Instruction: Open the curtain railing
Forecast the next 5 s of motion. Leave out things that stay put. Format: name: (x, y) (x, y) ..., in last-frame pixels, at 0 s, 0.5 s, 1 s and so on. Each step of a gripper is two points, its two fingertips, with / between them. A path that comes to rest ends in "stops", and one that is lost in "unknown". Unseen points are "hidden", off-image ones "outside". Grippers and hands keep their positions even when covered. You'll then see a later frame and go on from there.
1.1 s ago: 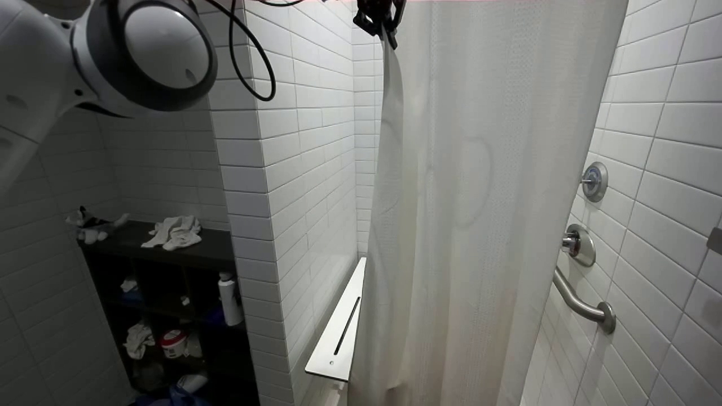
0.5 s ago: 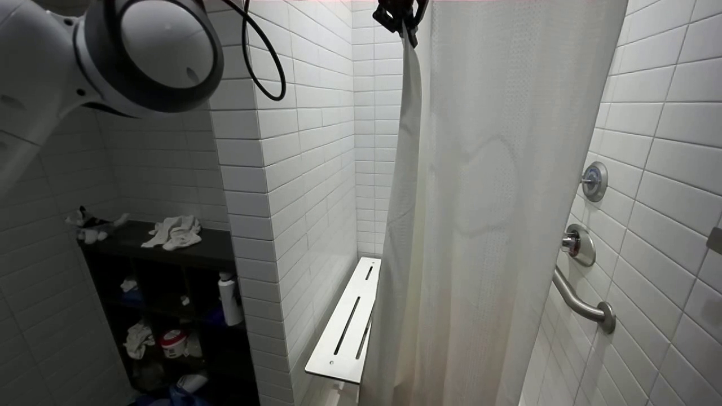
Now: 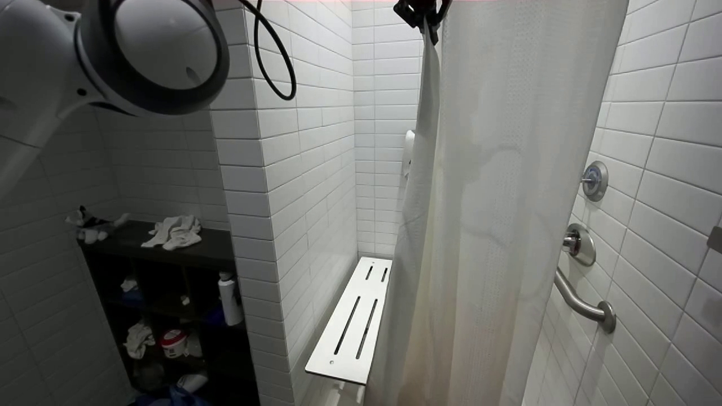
white shower curtain: (496, 194) (507, 194) (516, 194) (514, 193) (512, 193) (509, 192) (494, 189) (487, 190) (490, 192) stops
gripper: (433, 47)/(432, 47) (454, 45)/(453, 45) (468, 43)/(467, 43) (487, 38)/(485, 38) (498, 49)/(484, 48) (495, 27)/(458, 31) outside outside/(376, 2) (398, 28)/(354, 39) (396, 63)/(354, 73) (391, 59)/(348, 69)

